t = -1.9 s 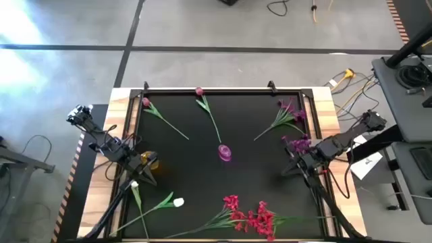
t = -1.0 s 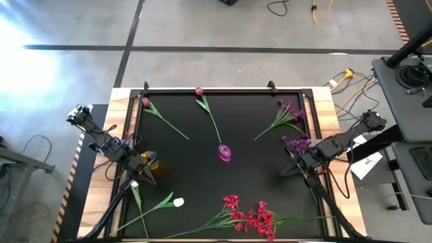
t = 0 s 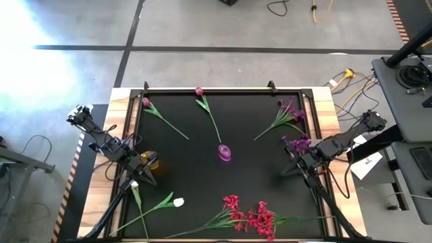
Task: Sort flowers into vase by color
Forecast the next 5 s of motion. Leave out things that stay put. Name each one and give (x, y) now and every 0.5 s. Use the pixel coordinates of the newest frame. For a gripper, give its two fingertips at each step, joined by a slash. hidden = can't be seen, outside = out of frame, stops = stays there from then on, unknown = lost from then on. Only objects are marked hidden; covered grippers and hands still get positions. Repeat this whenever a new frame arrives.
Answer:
purple flower bunch: (302, 161) (302, 161) (302, 161) (302, 161) (302, 161) (302, 161) (301, 161) (280, 171) (269, 175) (266, 177) (257, 156)
right gripper: (281, 173)/(283, 175) (278, 170)/(279, 172) (272, 155)/(275, 161) (269, 155)/(277, 158) (269, 166)/(275, 181) (287, 163)/(292, 173) (300, 161)/(304, 162) (279, 174)/(283, 176) (272, 179)/(271, 182) (269, 181)/(267, 184) (258, 163)/(256, 167)

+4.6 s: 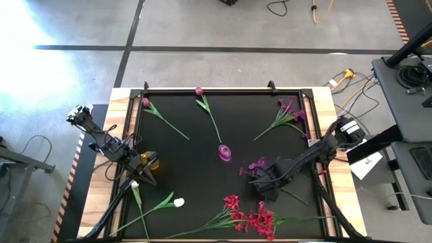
purple flower bunch: (266, 177) (255, 151) (243, 125) (230, 124) (222, 126) (219, 125) (214, 124) (209, 125) stops
purple flower bunch: (283, 118) (283, 118) (283, 118) (283, 118) (283, 118) (283, 118) (283, 118) (283, 118) (283, 118) (283, 118) (272, 111)
right gripper: (269, 181)/(267, 184) (255, 159)/(254, 162) (242, 137)/(241, 141) (231, 136)/(230, 139) (225, 137)/(223, 141) (232, 137)/(231, 143) (245, 135)/(247, 146) (252, 130)/(255, 143) (269, 119)/(277, 129) (274, 122)/(277, 126) (267, 120)/(269, 124)

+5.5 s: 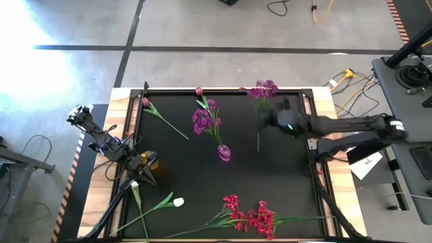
purple flower bunch: (261, 105) (245, 116) (234, 122) (228, 124) (224, 125) (221, 126) stops
left gripper: (155, 185)/(157, 184) (155, 185)/(157, 184) (155, 185)/(157, 184) (155, 185)/(157, 184) (155, 185)/(157, 184) (155, 185)/(157, 184) (148, 181)/(151, 176) (128, 171)/(137, 157) (137, 144)/(144, 128) (149, 125)/(147, 108) (153, 115)/(149, 100)
right gripper: (261, 118)/(260, 122) (246, 128)/(245, 132) (234, 134)/(233, 137) (229, 134)/(228, 138) (235, 137)/(233, 143) (246, 143)/(244, 151) (253, 151)/(251, 161) (254, 161)/(253, 173) (254, 153)/(252, 166) (254, 143)/(251, 157) (254, 132)/(251, 145)

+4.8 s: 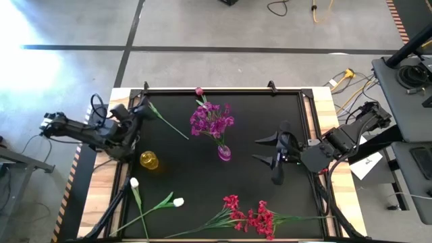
pink tulip: (161, 116) (161, 116) (161, 116) (161, 116) (161, 116) (167, 117) (174, 129) (180, 151) (192, 163) (214, 163) (224, 157)
left gripper: (154, 115)/(146, 99) (151, 114)/(154, 101) (148, 114)/(160, 103) (149, 114)/(158, 107) (151, 113)/(155, 111) (160, 112)/(164, 110) (169, 126)/(172, 124) (178, 150)/(180, 147) (191, 164)/(191, 160) (208, 162)/(208, 160) (205, 167)/(207, 156)
right gripper: (254, 141)/(252, 155) (254, 117)/(250, 131) (253, 97)/(249, 109) (253, 93)/(248, 104) (259, 99)/(254, 111) (258, 113)/(254, 123) (246, 125)/(243, 135) (226, 135)/(224, 146) (215, 145)/(213, 155) (217, 154)/(217, 160) (220, 155)/(220, 158)

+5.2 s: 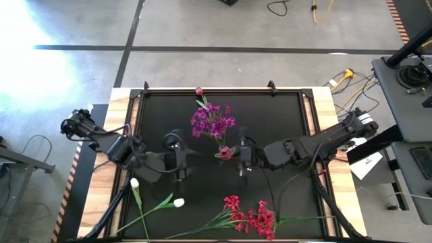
pink tulip: (225, 154) (230, 145) (233, 136) (232, 132) (231, 129) (231, 126) (231, 122) (231, 121) (230, 122) (229, 124) (226, 121)
purple glass vase: (225, 153) (225, 153) (223, 145) stops
left gripper: (198, 170)/(202, 154) (177, 184)/(187, 169) (179, 179)/(185, 164) (181, 173)/(187, 158) (190, 174)/(195, 158) (200, 175)/(206, 160) (206, 174)/(210, 159) stops
right gripper: (221, 153)/(221, 156) (229, 146)/(227, 150) (231, 139)/(229, 143) (230, 137)/(229, 140) (230, 134)/(229, 137) (230, 130)/(228, 134) (229, 127)/(228, 131) (229, 126)/(228, 130) (229, 127)/(228, 130) (228, 128)/(227, 131) (227, 124)/(224, 131)

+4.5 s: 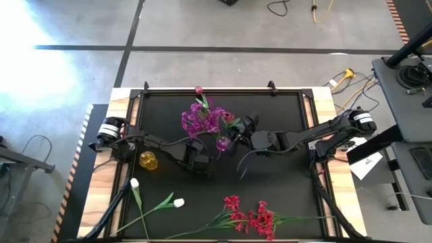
purple flower bunch: (200, 125) (200, 125) (200, 124) (198, 128) (198, 130) (198, 130) (198, 130) (199, 129) (203, 129) (204, 137) (204, 138)
purple flower bunch: (212, 123) (212, 123) (211, 123) (211, 123) (212, 123) (212, 123) (212, 123) (213, 123) (216, 126) (217, 137) (218, 140)
pink tulip: (229, 124) (226, 121) (223, 118) (208, 111) (203, 114) (203, 114) (205, 112) (208, 111) (216, 112) (219, 120) (220, 122)
left gripper: (208, 174)/(213, 159) (205, 175)/(210, 159) (202, 175)/(207, 160) (185, 148)/(188, 134) (178, 143)/(180, 129) (171, 132)/(175, 120) (185, 125)/(187, 113) (200, 118)/(200, 107) (213, 115)/(213, 104) (216, 120)/(219, 115) (217, 122)/(220, 117)
right gripper: (228, 128)/(227, 131) (227, 124)/(224, 131) (227, 120)/(222, 131) (225, 120)/(221, 132) (228, 119)/(224, 129) (239, 111)/(235, 117) (240, 110)/(236, 116) (241, 110)/(237, 116) (241, 111)/(237, 117) (237, 116)/(234, 123) (225, 131)/(224, 136)

